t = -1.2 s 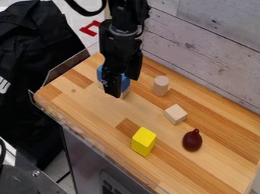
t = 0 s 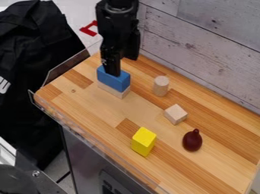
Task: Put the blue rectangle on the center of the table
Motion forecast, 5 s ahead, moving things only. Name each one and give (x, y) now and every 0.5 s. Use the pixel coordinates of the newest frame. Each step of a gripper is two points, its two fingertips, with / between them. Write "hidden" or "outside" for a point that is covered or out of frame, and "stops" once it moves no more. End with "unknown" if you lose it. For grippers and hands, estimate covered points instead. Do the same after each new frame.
blue rectangular block: (113, 78) (113, 78) (114, 78) (115, 77) (115, 70) (120, 74) (128, 90) (139, 102) (142, 106) (145, 110) (151, 113)
black robot gripper: (114, 75)/(130, 58) (111, 79)/(127, 64) (111, 82)/(124, 69) (113, 81)/(123, 71) (113, 75)/(123, 65) (118, 80)/(129, 69) (127, 96)/(138, 85) (136, 109)/(148, 97) (139, 113)/(151, 101) (142, 117)/(154, 105) (148, 119)/(161, 107)

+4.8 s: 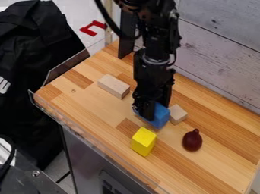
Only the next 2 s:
black robot gripper: (148, 119)/(160, 107) (149, 120)/(161, 108) (143, 119)/(160, 105) (140, 95)/(158, 77) (121, 72)/(139, 54)

